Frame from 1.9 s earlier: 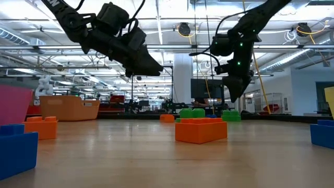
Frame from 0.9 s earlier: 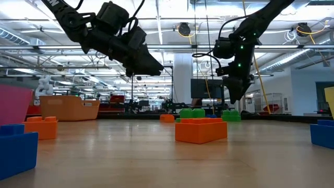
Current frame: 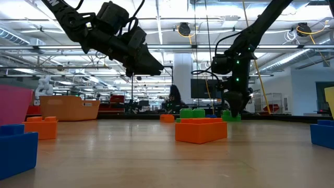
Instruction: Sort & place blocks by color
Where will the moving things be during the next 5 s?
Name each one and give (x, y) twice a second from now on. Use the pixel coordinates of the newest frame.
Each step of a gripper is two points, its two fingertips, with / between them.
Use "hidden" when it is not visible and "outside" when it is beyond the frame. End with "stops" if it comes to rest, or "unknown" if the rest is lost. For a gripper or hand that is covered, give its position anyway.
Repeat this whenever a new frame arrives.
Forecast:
green block: (231, 116) (230, 116) (219, 96) (198, 66) (183, 53) (173, 54) (170, 55) (172, 55) (173, 55) (168, 60) (124, 66)
robot's left gripper: (161, 73)/(164, 69) (161, 73)/(164, 68) (161, 73)/(164, 68) (168, 57)/(170, 51) (167, 58)/(171, 52) (168, 58)/(173, 47) (167, 59)/(172, 51) (168, 59)/(170, 56) (170, 53)/(170, 53) (164, 56)/(164, 56) (123, 63)/(123, 63)
robot's right gripper: (234, 116)/(239, 113) (234, 117)/(236, 115) (230, 100)/(231, 99) (202, 65)/(203, 66) (192, 54)/(192, 55) (180, 58)/(179, 60) (177, 57)/(177, 59) (177, 57)/(177, 60) (177, 57)/(177, 61) (184, 68)/(185, 70) (187, 77)/(189, 77)

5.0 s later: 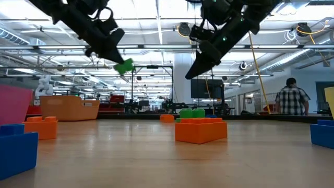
green block: (124, 66) (109, 81) (94, 96) hidden hidden hidden hidden hidden hidden hidden hidden
robot's left gripper: (123, 63)/(123, 63) (100, 76)/(100, 76) (90, 79)/(93, 79) (101, 76)/(110, 75) (127, 65)/(131, 61) (139, 81)/(142, 77) (145, 84)/(148, 80) (163, 56)/(167, 48) (162, 59)/(166, 53) stops
robot's right gripper: (187, 77)/(189, 77) (190, 82)/(191, 82) (190, 82)/(192, 82) (191, 75)/(192, 76) (196, 83)/(198, 84) (203, 90)/(205, 89) (213, 102)/(214, 100) (207, 117)/(208, 114) (206, 114)/(208, 108) (207, 123)/(210, 118) (213, 127)/(214, 126)

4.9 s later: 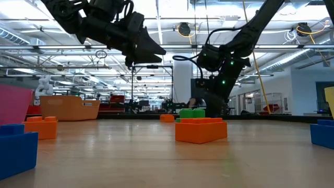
blue block: hidden (192, 81) (183, 64) (177, 54) (177, 52) (175, 56) (173, 57) (173, 56) (173, 56) (154, 61) (112, 54)
robot's left gripper: (162, 60)/(166, 53) (163, 58)/(166, 52) (164, 54)/(167, 51) (164, 55)/(166, 52) (166, 53)/(166, 49) (166, 52)/(167, 47) (165, 54)/(167, 49) (165, 53)/(167, 48) (166, 52)/(167, 47) (150, 59)/(151, 56) (120, 58)/(119, 51)
robot's right gripper: (212, 126)/(214, 124) (199, 95)/(199, 95) (177, 56)/(178, 58) (176, 55)/(176, 56) (174, 50)/(174, 52) (173, 55)/(173, 57) (169, 55)/(169, 57) (169, 55)/(169, 58) (170, 57)/(171, 62) (188, 59)/(188, 61) (204, 63)/(205, 62)

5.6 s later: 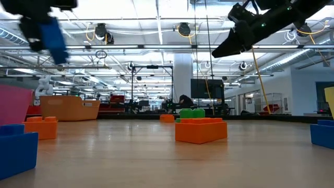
robot's left gripper: (53, 41)/(46, 24) outside outside outside (42, 55)/(38, 25) (92, 61)/(92, 45) (116, 65)/(115, 54) (157, 56)/(159, 49) (159, 74)/(165, 69) (159, 68)/(165, 63) (141, 75)/(148, 73)
robot's right gripper: (213, 54)/(215, 56) (210, 47)/(212, 50) (210, 47)/(212, 50) (208, 43)/(211, 47) (207, 41)/(210, 44) (209, 45)/(211, 48) (212, 45)/(215, 46) (217, 42)/(220, 44) (197, 65)/(203, 68) (175, 86)/(184, 88) (165, 108)/(176, 109)

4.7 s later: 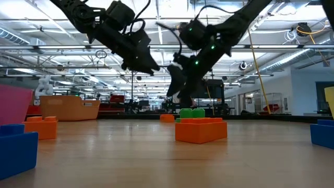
orange block: (167, 119) (167, 119) (167, 119) (168, 119) (168, 119) (168, 119) (168, 119) (167, 119) (171, 112) (211, 85) (260, 55)
robot's left gripper: (154, 73)/(160, 70) (141, 75)/(148, 73) (140, 77)/(147, 75) (140, 77)/(147, 76) (139, 78)/(146, 77) (139, 78)/(146, 77) (143, 75)/(150, 73) (146, 72)/(152, 70) (145, 73)/(151, 72) (145, 73)/(151, 71) (148, 70)/(154, 68)
robot's right gripper: (169, 95)/(179, 97) (161, 108)/(171, 109) (164, 111)/(175, 111) (179, 123)/(188, 121) (173, 118)/(183, 116) (166, 116)/(177, 115) (168, 118)/(178, 118) (170, 118)/(177, 118) (176, 119)/(179, 118) (206, 85)/(208, 85) (288, 43)/(285, 49)

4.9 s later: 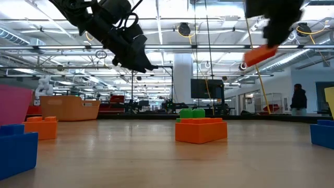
robot's left gripper: (147, 71)/(153, 69) (150, 68)/(156, 66) (152, 66)/(158, 63) (153, 65)/(159, 62) (153, 65)/(159, 62) (157, 61)/(162, 57) (157, 62)/(161, 58) (158, 63)/(162, 55) (161, 57)/(162, 46) (178, 61)/(182, 49) (194, 93)/(201, 87)
robot's right gripper: (269, 49)/(267, 54) outside outside outside outside (277, 51)/(267, 63) (232, 85)/(226, 86) (213, 105)/(207, 104) (205, 98)/(197, 98) (218, 106)/(211, 103) (219, 52)/(221, 53)

